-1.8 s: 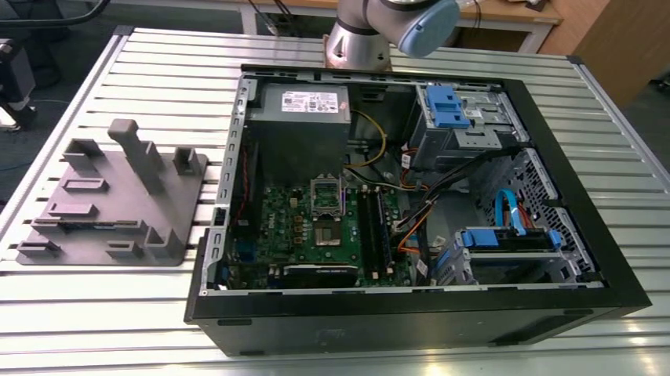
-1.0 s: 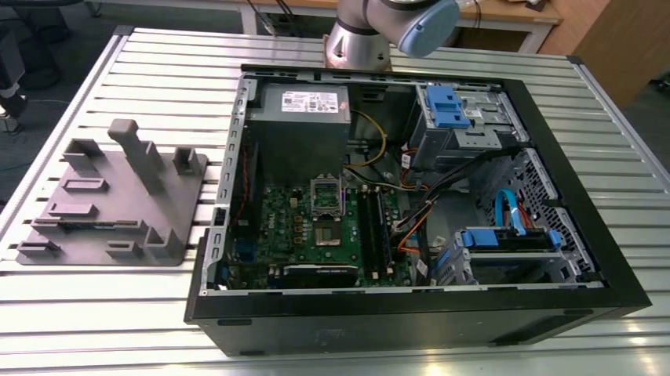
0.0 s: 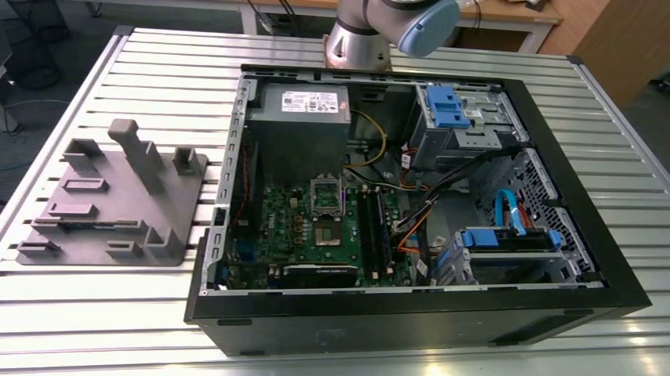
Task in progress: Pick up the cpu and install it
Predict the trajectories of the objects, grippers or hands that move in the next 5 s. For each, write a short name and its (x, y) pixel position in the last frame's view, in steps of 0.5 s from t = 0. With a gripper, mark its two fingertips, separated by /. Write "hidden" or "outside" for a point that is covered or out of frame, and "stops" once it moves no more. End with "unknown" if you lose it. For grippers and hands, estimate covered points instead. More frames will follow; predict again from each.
square silver CPU: hidden hidden hidden hidden hidden hidden hidden (0, 89) (2, 87) (7, 86) (19, 86)
gripper: (8, 114)/outside (8, 114)/outside (5, 111)/outside (0, 106)/outside (0, 106)/outside (5, 106)/outside (13, 106)/outside (21, 106)/outside (29, 106)/outside (38, 106)/(0, 106) (48, 107)/(11, 106)

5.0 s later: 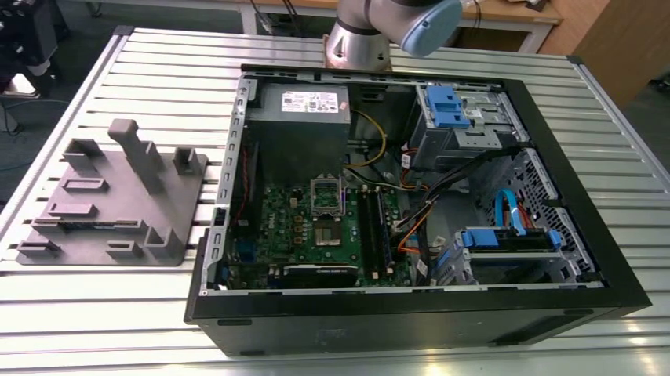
square silver CPU: (19, 86) (32, 86) (43, 87) (54, 88) (65, 88) (76, 88) (87, 89) (99, 89) (112, 90) (125, 91) (138, 92)
gripper: (48, 107)/(11, 106) (59, 107)/(22, 106) (70, 107)/(33, 106) (81, 107)/(45, 106) (92, 107)/(55, 107) (102, 108)/(66, 107) (113, 108)/(77, 107) (124, 108)/(88, 107) (136, 108)/(100, 108) (147, 109)/(112, 108) (159, 109)/(123, 108)

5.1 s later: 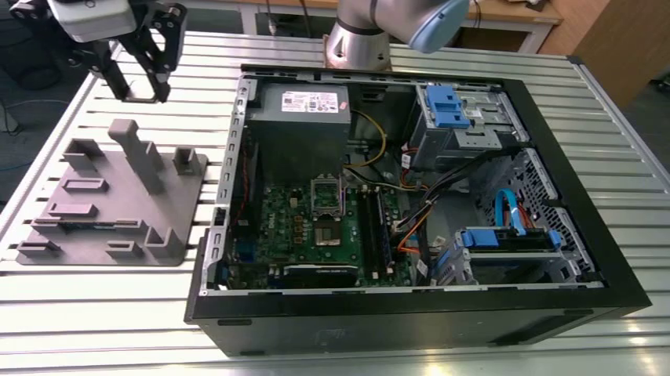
square silver CPU: (140, 92) (150, 92) (162, 93) (172, 93) (182, 94) (193, 95) (204, 96) (215, 96) (226, 97) (238, 98) (246, 99)
gripper: (161, 109)/(125, 108) (172, 109)/(137, 108) (183, 110)/(148, 109) (193, 110)/(158, 109) (203, 111)/(168, 110) (214, 111)/(180, 110) (225, 112)/(190, 111) (236, 112)/(202, 112) (247, 113)/(213, 112) (258, 113)/(224, 113) (268, 114)/(235, 113)

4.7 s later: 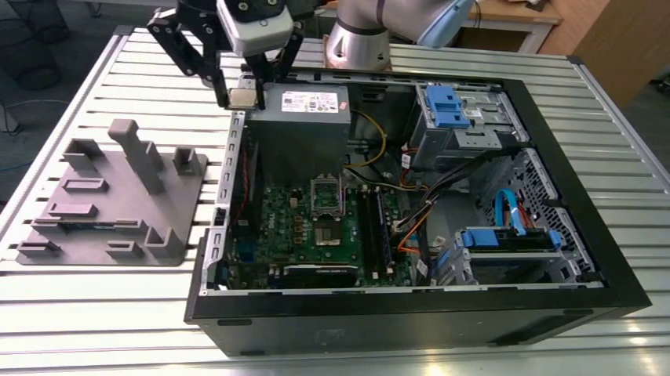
square silver CPU: (243, 98) (248, 99) (252, 99) (254, 100) (256, 100) (262, 102) (269, 104) (274, 108) (275, 114) (277, 123) (279, 130)
gripper: (262, 114)/(229, 113) (269, 114)/(236, 113) (271, 114)/(238, 113) (271, 114)/(238, 113) (274, 114)/(240, 113) (282, 115)/(248, 114) (290, 117)/(257, 116) (293, 121)/(261, 120) (295, 128)/(262, 127) (296, 136)/(264, 135) (298, 143)/(266, 143)

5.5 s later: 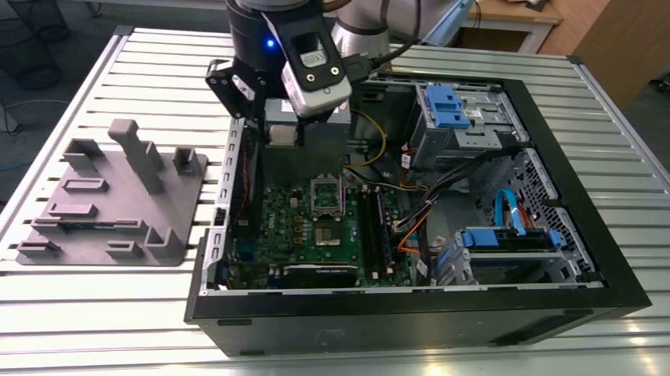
square silver CPU: (283, 135) (289, 140) (296, 145) (303, 150) (310, 155) (317, 160) (322, 165) (326, 170) (327, 177) (328, 182) (328, 183)
gripper: (301, 148)/(269, 148) (307, 153)/(275, 152) (314, 156)/(283, 156) (321, 163)/(290, 162) (328, 168)/(298, 167) (335, 173)/(305, 172) (340, 177)/(311, 176) (345, 182)/(315, 181) (347, 189)/(317, 188) (346, 194)/(317, 193) (346, 195)/(317, 194)

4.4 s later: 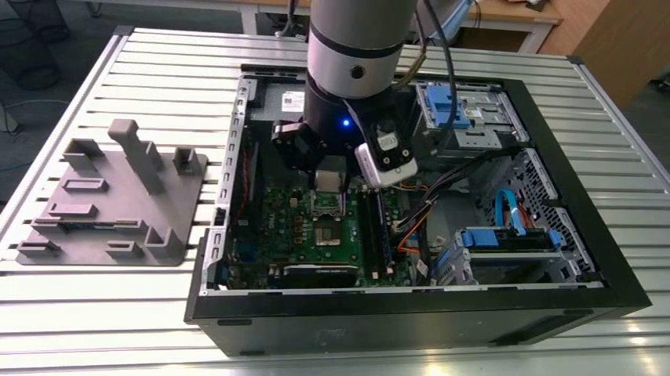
gripper: (346, 194)/(317, 193) (346, 195)/(317, 194) (346, 197)/(318, 196) (346, 197)/(318, 196) (347, 198)/(319, 197) (347, 198)/(319, 197) (349, 200)/(321, 199) (350, 203)/(322, 202) (350, 203)/(322, 202) (344, 205)/(317, 204) (340, 206)/(313, 206)

